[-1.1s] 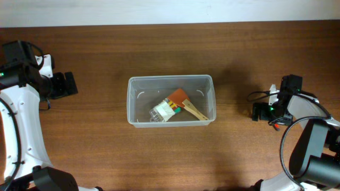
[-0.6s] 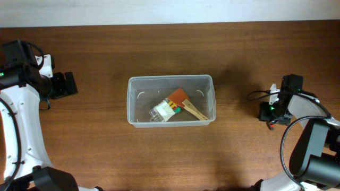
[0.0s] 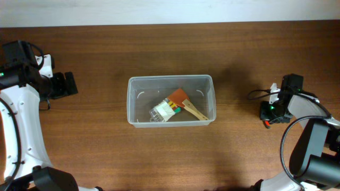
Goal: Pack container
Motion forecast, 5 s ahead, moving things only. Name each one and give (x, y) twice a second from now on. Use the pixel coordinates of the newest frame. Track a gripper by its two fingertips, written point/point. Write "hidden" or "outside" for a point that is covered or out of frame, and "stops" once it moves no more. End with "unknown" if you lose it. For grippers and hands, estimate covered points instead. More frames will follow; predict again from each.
red-handled pliers: (269, 117) (267, 106) (237, 88) (171, 93) (164, 96) (158, 95) stops
robot's left gripper: (47, 94)/(76, 86) (47, 94)/(76, 87) (47, 95)/(76, 87) (47, 94)/(76, 86) (47, 94)/(76, 86) (47, 94)/(76, 86) (65, 65)/(94, 66) (72, 25)/(103, 30) (65, 43)/(99, 47) (81, 94)/(112, 97) (70, 102)/(102, 100)
robot's right gripper: (264, 117)/(265, 117) (260, 117)/(261, 117) (233, 62)/(234, 62) (168, 91)/(168, 90) (165, 95)/(166, 90) (166, 96)/(168, 89) (207, 41)/(233, 27) (274, 22)/(307, 20) (287, 53)/(320, 56) (260, 101)/(292, 102) (253, 121)/(283, 122)

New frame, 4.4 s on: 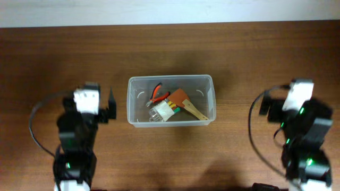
robot's left gripper: (81, 91)/(111, 94) (70, 101)/(102, 100) (80, 129)/(109, 130) (83, 144)/(110, 146) (83, 145)/(110, 146) (83, 145)/(110, 146) (83, 145)/(110, 146) (83, 145)/(110, 146) (86, 132)/(115, 135) (81, 120)/(111, 119) (77, 123)/(107, 119)
robot's right gripper: (264, 95)/(296, 96) (254, 120)/(283, 121) (252, 124)/(282, 124) (248, 123)/(278, 122) (244, 119)/(276, 115) (239, 117)/(268, 115) stops

